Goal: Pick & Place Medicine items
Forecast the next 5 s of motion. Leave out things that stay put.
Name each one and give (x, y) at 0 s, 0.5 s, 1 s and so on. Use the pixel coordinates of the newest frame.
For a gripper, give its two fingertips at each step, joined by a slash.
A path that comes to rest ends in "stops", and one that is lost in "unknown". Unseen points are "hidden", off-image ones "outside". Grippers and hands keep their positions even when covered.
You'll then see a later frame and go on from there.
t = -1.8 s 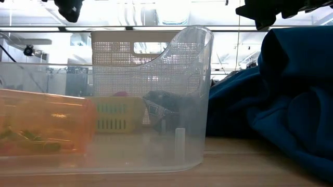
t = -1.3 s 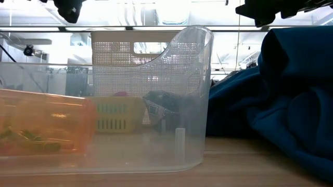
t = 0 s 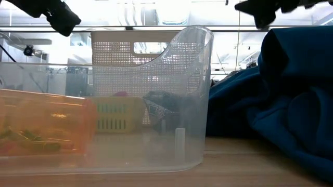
robot's right gripper: outside/(234, 7) outside (299, 15)/(290, 24) outside/(317, 16) outside outside outside outside outside outside outside

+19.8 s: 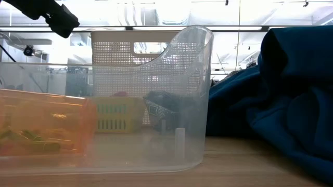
white medicine bottle with blue-trimmed label: hidden hidden (268, 3) (206, 3) (144, 5) (115, 26) (113, 55) (124, 68) (129, 78) (131, 77) (128, 93)
clear plastic bin: (103, 112) (103, 112) (103, 112) (103, 112) (103, 112) (103, 111) (103, 109) (101, 102) (99, 112) stops
orange pill bottle with white cap: (43, 124) (43, 124) (43, 124) (43, 124) (43, 124) (43, 124) (43, 122) (47, 115) (58, 120) (54, 120) (54, 121)
robot's left gripper: (77, 26)/(62, 13) (76, 30)/(61, 18) (76, 31)/(60, 19) (76, 31)/(60, 19) (76, 32)/(60, 20) (76, 32)/(60, 20) stops
robot's right gripper: outside outside outside outside outside (93, 26)/(95, 36) (104, 56)/(106, 66) (121, 79)/(123, 87) (120, 77)/(122, 87) (122, 80)/(124, 88) (121, 79)/(124, 89)

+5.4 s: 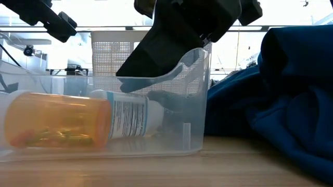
robot's right gripper: (121, 78)/(123, 89) (112, 44)/(112, 57) outside/(136, 6) outside outside outside (262, 7)/(244, 19) (290, 45)/(271, 55) (304, 48)/(276, 62) (296, 53)/(265, 63) (317, 37)/(272, 54)

